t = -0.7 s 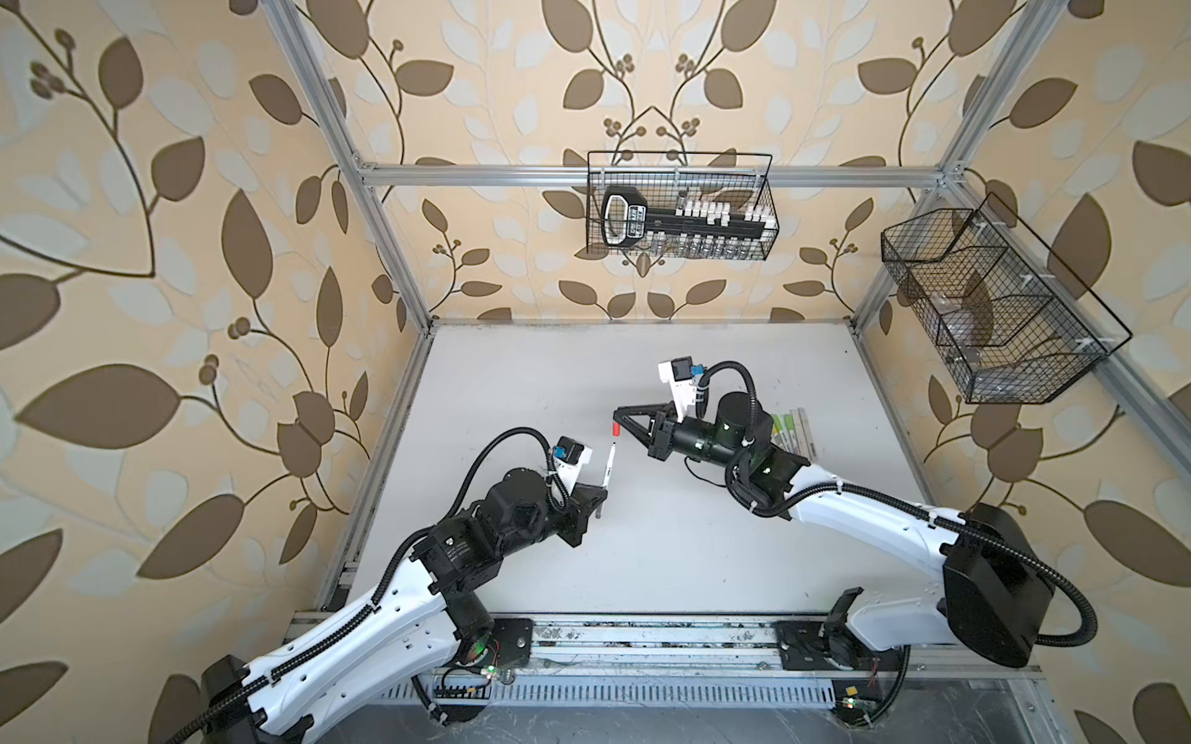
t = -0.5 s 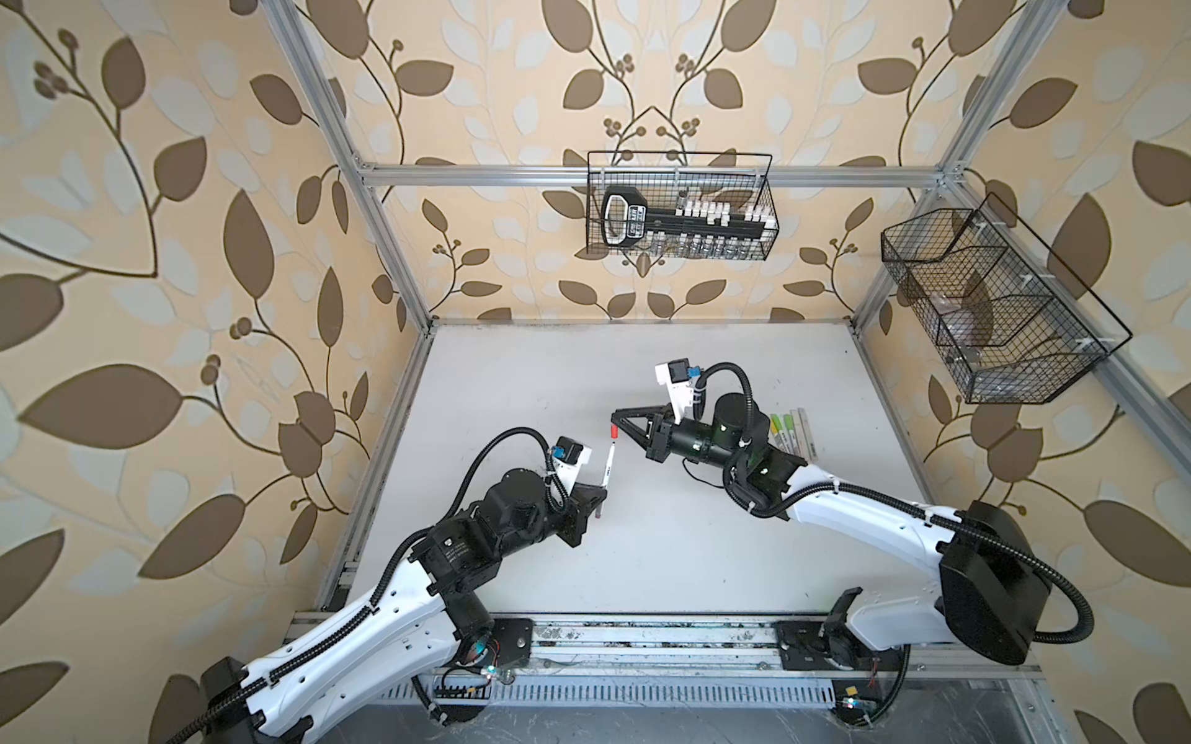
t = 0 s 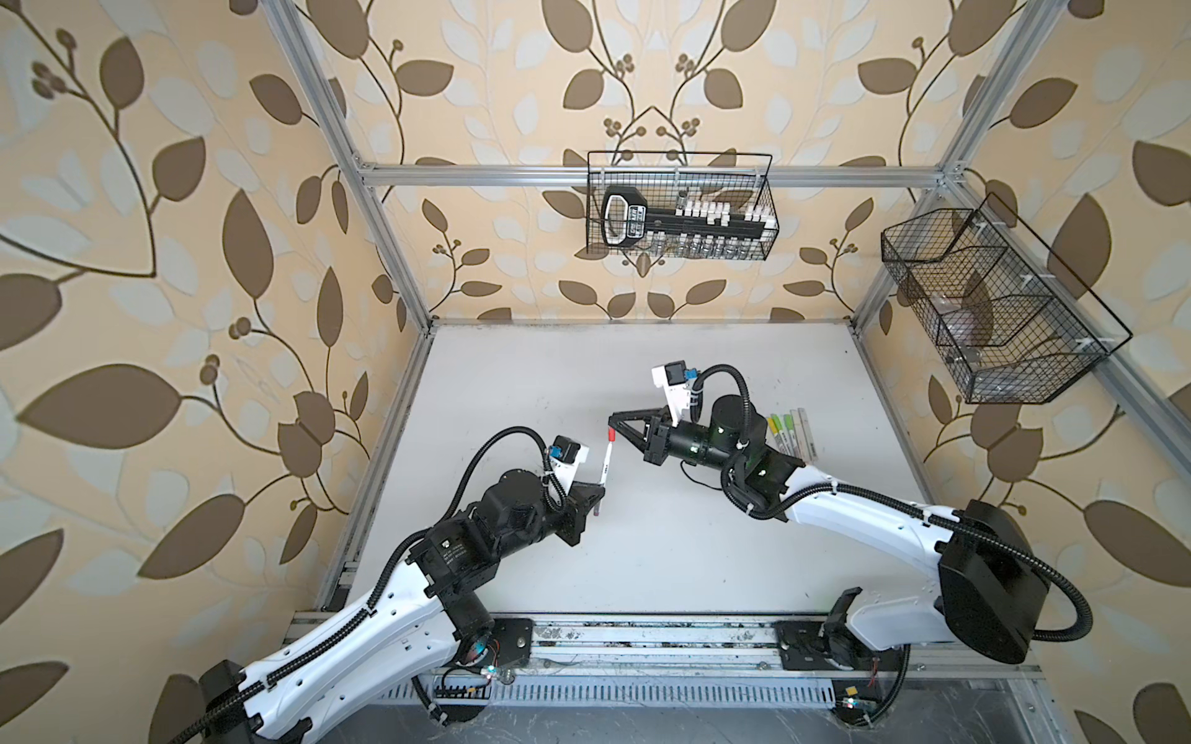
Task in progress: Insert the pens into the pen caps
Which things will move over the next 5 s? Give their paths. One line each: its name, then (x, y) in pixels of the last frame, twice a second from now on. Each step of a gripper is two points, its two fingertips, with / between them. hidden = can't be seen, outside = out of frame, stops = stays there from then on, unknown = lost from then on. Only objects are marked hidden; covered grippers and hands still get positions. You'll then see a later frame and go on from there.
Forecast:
white pen with grey end: (603, 478) (600, 480) (599, 480) (602, 481) (613, 491) (655, 482) (729, 454) (752, 462) stops
red pen cap: (612, 433) (606, 440) (606, 443) (609, 445) (616, 454) (622, 469) (746, 433) hidden (739, 433) stops
left gripper: (605, 491)/(601, 485) (602, 491)/(598, 485) (601, 489)/(597, 483) (603, 487)/(600, 481) (611, 477)/(607, 469) (619, 468)/(598, 450) (626, 476)/(581, 445) (596, 463)/(577, 434) (504, 448)/(503, 425) (487, 451)/(484, 430) (515, 459)/(510, 435)
right gripper: (608, 422)/(612, 417) (604, 428)/(608, 423) (606, 433)/(610, 427) (609, 435)/(613, 430) (615, 445)/(618, 439) (651, 439)/(655, 434) (718, 421)/(728, 419) (738, 438)/(754, 436) (755, 450)/(770, 447) (769, 456)/(784, 454) (770, 456)/(789, 456)

